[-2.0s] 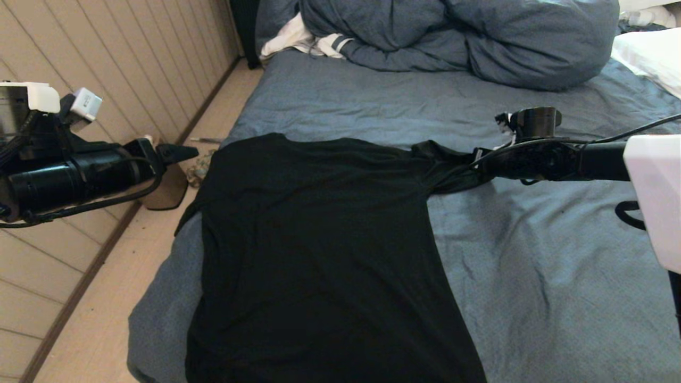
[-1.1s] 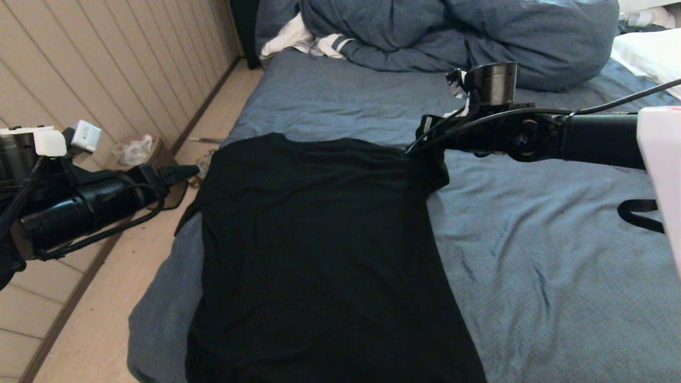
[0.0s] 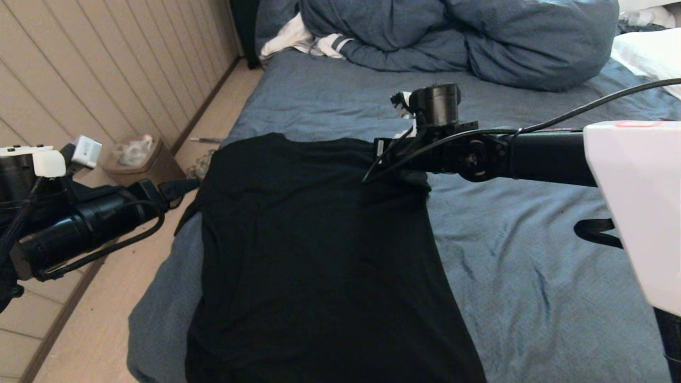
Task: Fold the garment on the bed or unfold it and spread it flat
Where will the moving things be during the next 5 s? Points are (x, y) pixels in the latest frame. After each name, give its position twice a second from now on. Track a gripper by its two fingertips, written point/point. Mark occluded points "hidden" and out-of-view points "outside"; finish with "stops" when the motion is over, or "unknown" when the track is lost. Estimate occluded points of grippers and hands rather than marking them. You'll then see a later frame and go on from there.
robot's left gripper: (158, 203)/(198, 181) (159, 204)/(199, 183) (165, 208)/(205, 187) (169, 209)/(209, 189) (174, 212)/(214, 192) (176, 213)/(216, 194) (178, 213)/(218, 194) (154, 198)/(189, 173) (167, 200)/(198, 178) (182, 212)/(211, 192) (196, 201)/(204, 196)
robot's right gripper: (373, 150)/(375, 150) (361, 158)/(363, 157) (352, 166)/(365, 165) (356, 143)/(381, 143) (389, 153)/(390, 153) (381, 171)/(383, 171) (386, 160)/(387, 160) (417, 141)/(418, 141) (425, 137)/(427, 137) (424, 140)/(426, 140) (424, 143)/(426, 143)

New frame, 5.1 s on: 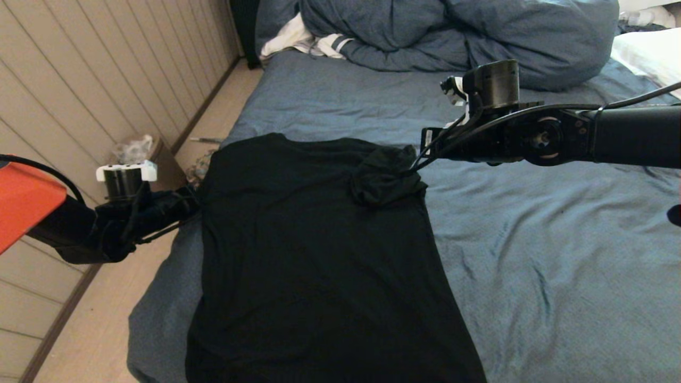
robot's left gripper: (199, 198)/(200, 197) (185, 172)/(185, 171) (209, 149)/(210, 149) (248, 171)/(249, 171) (266, 192)/(278, 190) (245, 166)/(278, 159) (190, 154)/(231, 141) (212, 182)/(253, 172) (223, 188)/(252, 181) (233, 175)/(234, 175) (225, 156)/(225, 156)
robot's right gripper: (425, 143)/(426, 143) (426, 143)/(428, 143) (439, 145)/(440, 145) (447, 143)/(448, 143) (445, 136)/(447, 136) (447, 134)/(448, 134) (443, 137)/(444, 137) stops

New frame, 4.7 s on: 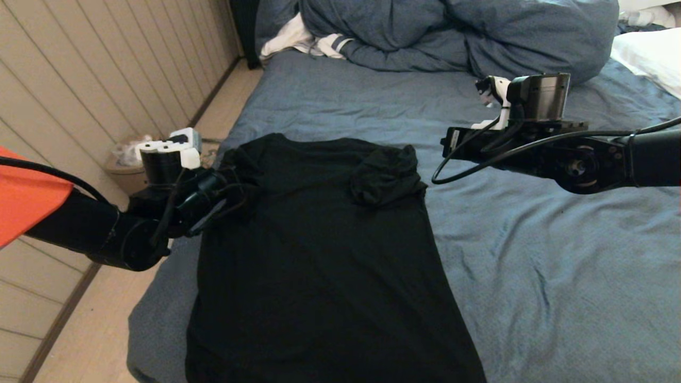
robot's left gripper: (231, 170)/(231, 170) (221, 148)/(222, 148) (187, 124)/(188, 124) (180, 125)/(180, 125) (231, 146)/(232, 146) (287, 158)/(288, 158) (301, 169)/(302, 169) (295, 178)/(307, 178) (272, 168)/(307, 168) (229, 155)/(271, 150) (223, 166)/(265, 160)

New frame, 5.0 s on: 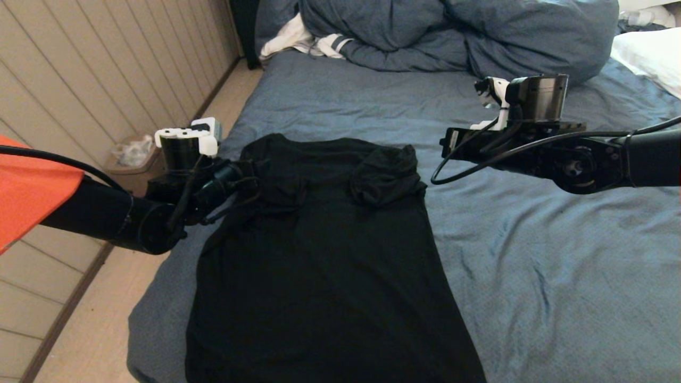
robot's left gripper: (223, 166)/(265, 160) (225, 176)/(255, 170) (238, 168)/(238, 168) (234, 154)/(235, 154) (202, 116)/(203, 116) (188, 102)/(188, 102) (239, 112)/(240, 112) (278, 135)/(278, 135) (308, 128)/(309, 128) (311, 118)/(312, 118) (311, 119)/(312, 119)

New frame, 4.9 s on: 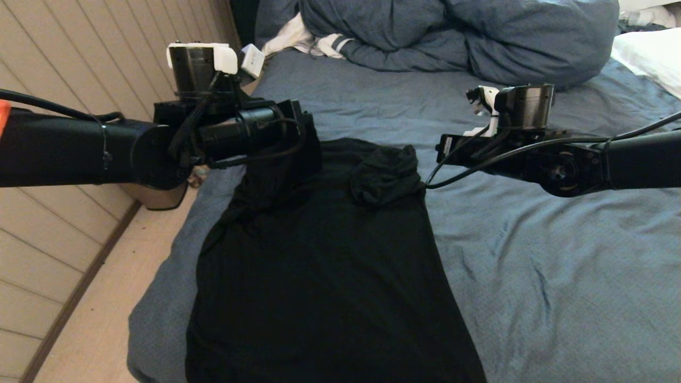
robot's left gripper: (311, 117)/(311, 117) (313, 128)/(313, 128) (306, 128)/(306, 128) (308, 131)/(309, 130) (311, 136)/(312, 136) (301, 130)/(302, 130) (301, 141)/(301, 141) (318, 158)/(318, 158) (310, 155)/(316, 153) (291, 134)/(317, 127) (269, 141)/(301, 134)
robot's right gripper: (435, 144)/(436, 145) (433, 148)/(434, 148) (390, 157)/(391, 157) (335, 173)/(336, 173) (310, 171)/(311, 171) (318, 177)/(319, 177) (314, 194)/(316, 194) (329, 177)/(330, 177) (336, 167)/(338, 166) (337, 162)/(339, 162) (344, 153)/(345, 153)

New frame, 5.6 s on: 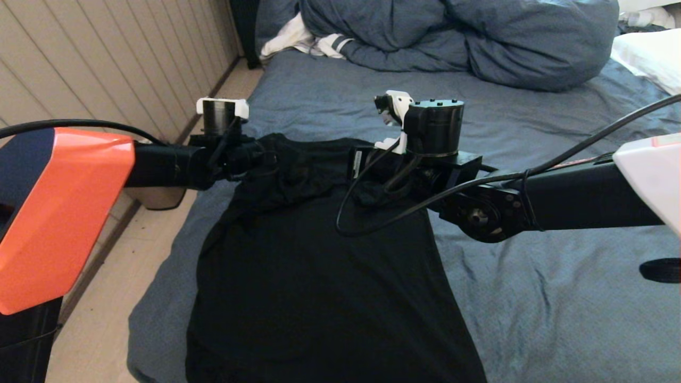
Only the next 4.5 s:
robot's left gripper: (252, 152)/(290, 147) (255, 154)/(286, 150) (265, 153)/(266, 153) (246, 143)/(246, 143) (232, 139)/(233, 139) (224, 143)/(224, 143) (223, 148)/(230, 147) (200, 140)/(228, 135) (197, 141)/(234, 135) (235, 172)/(276, 171)

